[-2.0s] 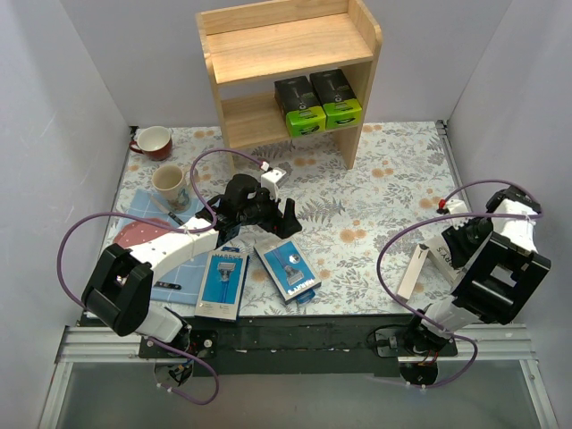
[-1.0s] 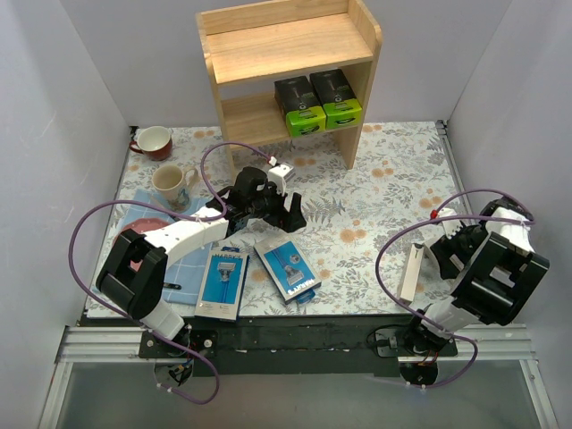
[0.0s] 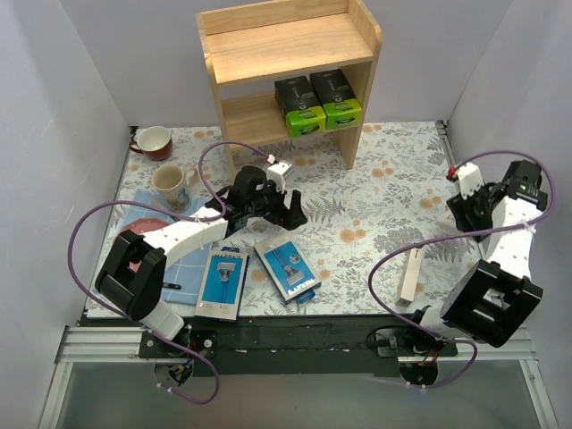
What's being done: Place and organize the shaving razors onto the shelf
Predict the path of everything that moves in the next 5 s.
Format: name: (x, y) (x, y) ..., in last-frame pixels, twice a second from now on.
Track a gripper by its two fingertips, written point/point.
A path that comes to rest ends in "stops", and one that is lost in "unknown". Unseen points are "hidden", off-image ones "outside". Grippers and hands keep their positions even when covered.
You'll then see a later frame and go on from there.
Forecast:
slim white razor box: (464, 217) (381, 160) (303, 141) (282, 135) (282, 149) (287, 205) (287, 205) (287, 205) (287, 205) (287, 205) (285, 200)
robot's left gripper: (287, 209)/(307, 220) (280, 214)/(300, 225) (265, 227)/(285, 235) (277, 214)/(292, 216) (281, 182)/(282, 182) (275, 175)/(276, 175) (255, 222)/(277, 224) (235, 230)/(257, 225) (217, 225)/(237, 216) (214, 226)/(234, 216) (212, 227)/(231, 216)
robot's right gripper: (457, 227)/(472, 217) (382, 157)/(394, 145) (308, 143)/(320, 133) (280, 133)/(295, 125) (275, 133)/(291, 125) (278, 143)/(295, 134) (303, 211)/(320, 191) (282, 218)/(307, 208) (277, 219)/(304, 213) (274, 218)/(299, 212) (279, 222)/(296, 217)

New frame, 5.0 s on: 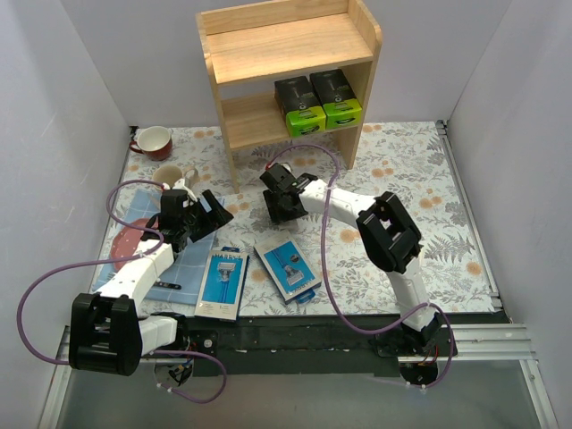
slim white razor box: (285, 199) (269, 143) (263, 129) (266, 118) (265, 126) (266, 130) (266, 131) (269, 131) (272, 127) (272, 124) (272, 119)
robot's left gripper: (212, 227)/(231, 215) (221, 223)/(236, 213) (256, 203)/(257, 202) (267, 201)/(268, 201) (272, 194)/(273, 193) (263, 161)/(264, 161) (249, 142)/(251, 142) (255, 134)/(256, 135) (259, 128)/(261, 129) stops
robot's right gripper: (278, 222)/(295, 216) (270, 169)/(289, 160) (263, 157)/(281, 149) (262, 138)/(281, 132) (259, 138)/(282, 130) (271, 137)/(292, 129) (296, 164)/(299, 163) (289, 157)/(291, 156) (284, 154)/(287, 153) (281, 151)/(284, 150) (282, 144)/(286, 143)

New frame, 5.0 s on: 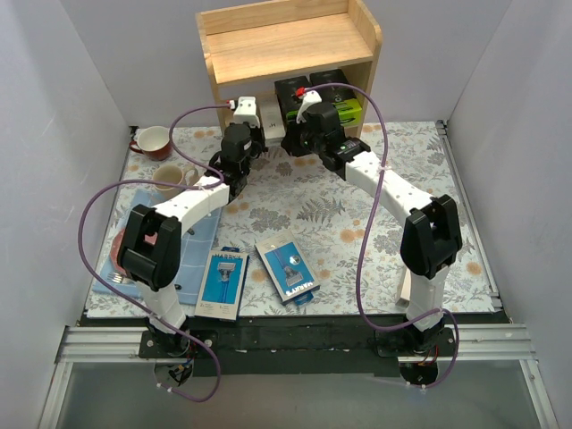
slim white razor box: (410, 274) (410, 274) (410, 274) (410, 274) (410, 274) (410, 274) (403, 287) (401, 292) (402, 293) (391, 270) (375, 238)
robot's left gripper: (259, 128)/(262, 128) (261, 125)/(265, 125) (257, 126)/(262, 126) (250, 143)/(260, 144) (262, 197)/(283, 209) (256, 219)/(277, 228) (253, 212)/(274, 221) (254, 210)/(276, 219) (254, 209)/(276, 218) (254, 211)/(276, 219) (260, 208)/(282, 217)
robot's right gripper: (283, 144)/(286, 143) (286, 140)/(291, 139) (282, 138)/(287, 138) (334, 174)/(356, 167) (408, 244)/(439, 243) (400, 242)/(428, 241) (400, 272)/(426, 267) (394, 260)/(419, 254) (382, 278)/(405, 264) (385, 284)/(406, 271) (360, 223)/(375, 216)

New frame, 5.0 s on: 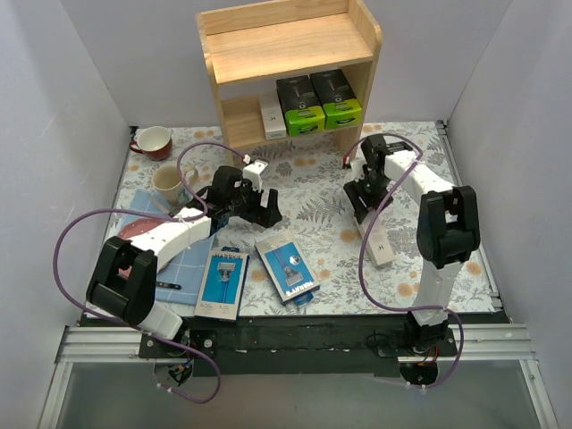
slim white razor box: (374, 238) (350, 219) (350, 220) (351, 220) (350, 220) (345, 218) (341, 217) (341, 215) (341, 195) (316, 181) (259, 137)
robot's left gripper: (260, 208)/(282, 217) (283, 212)/(304, 216) (324, 205)/(351, 211) (339, 215)/(369, 221) (338, 222)/(366, 226) (319, 234)/(346, 238) (321, 236)/(344, 245) (324, 234)/(340, 241) (317, 220)/(334, 227) (294, 207)/(312, 216) (246, 170)/(267, 169)
robot's right gripper: (360, 223)/(374, 216) (334, 203)/(356, 201) (371, 194)/(395, 200) (390, 197)/(413, 208) (393, 207)/(414, 220) (392, 210)/(413, 223) (393, 212)/(415, 225) (394, 221)/(416, 234) (398, 219)/(421, 231) (410, 208)/(436, 216) (412, 213)/(439, 220)

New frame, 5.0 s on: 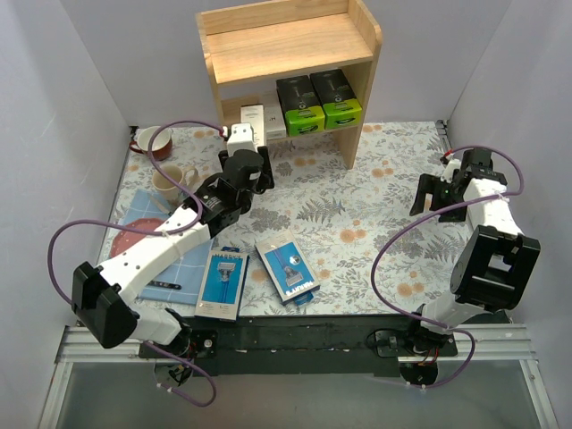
slim white razor box: (254, 133) (246, 131) (247, 126) (252, 127) (254, 130) (254, 130) (254, 129) (252, 123) stops
robot's left gripper: (245, 170)/(266, 167) (243, 168)/(263, 164) (244, 159)/(263, 155) (245, 154)/(266, 151) (240, 147)/(268, 143) (240, 162)/(242, 162) (247, 166)/(249, 165) (250, 151)/(252, 150) (249, 149)/(251, 149) (243, 163)/(253, 163) (239, 221)/(267, 227)
robot's right gripper: (412, 214)/(438, 220) (406, 211)/(431, 219) (402, 209)/(425, 219) (400, 210)/(423, 220) (400, 212)/(423, 222) (401, 212)/(425, 221) (402, 212)/(426, 220) (401, 213)/(424, 222) (400, 212)/(423, 221) (395, 204)/(419, 211) (324, 215)/(344, 206)

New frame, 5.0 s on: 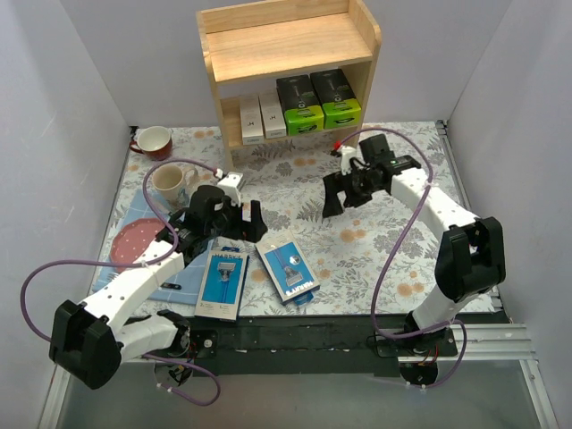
blue razor package: (288, 268) (288, 268) (289, 267) (307, 244) (306, 243) (305, 242) (307, 240) (306, 234) (305, 221) (308, 207) (308, 202)
robot's left gripper: (239, 221)/(267, 228) (251, 261)/(271, 255) (265, 267)/(280, 259) (277, 241)/(293, 232) (272, 259)/(290, 249) (281, 261)/(297, 250) (297, 264)/(310, 254) (296, 262)/(316, 249) (305, 250)/(321, 237) (309, 235)/(315, 230) (302, 232)/(307, 230)
robot's right gripper: (324, 215)/(344, 206) (303, 267)/(319, 258) (301, 261)/(306, 260) (322, 238)/(328, 239) (326, 274)/(336, 280) (320, 267)/(327, 273) (322, 269)/(328, 273) (327, 256)/(327, 256) (319, 244)/(319, 244) (318, 238)/(322, 242) (365, 211)/(373, 214)

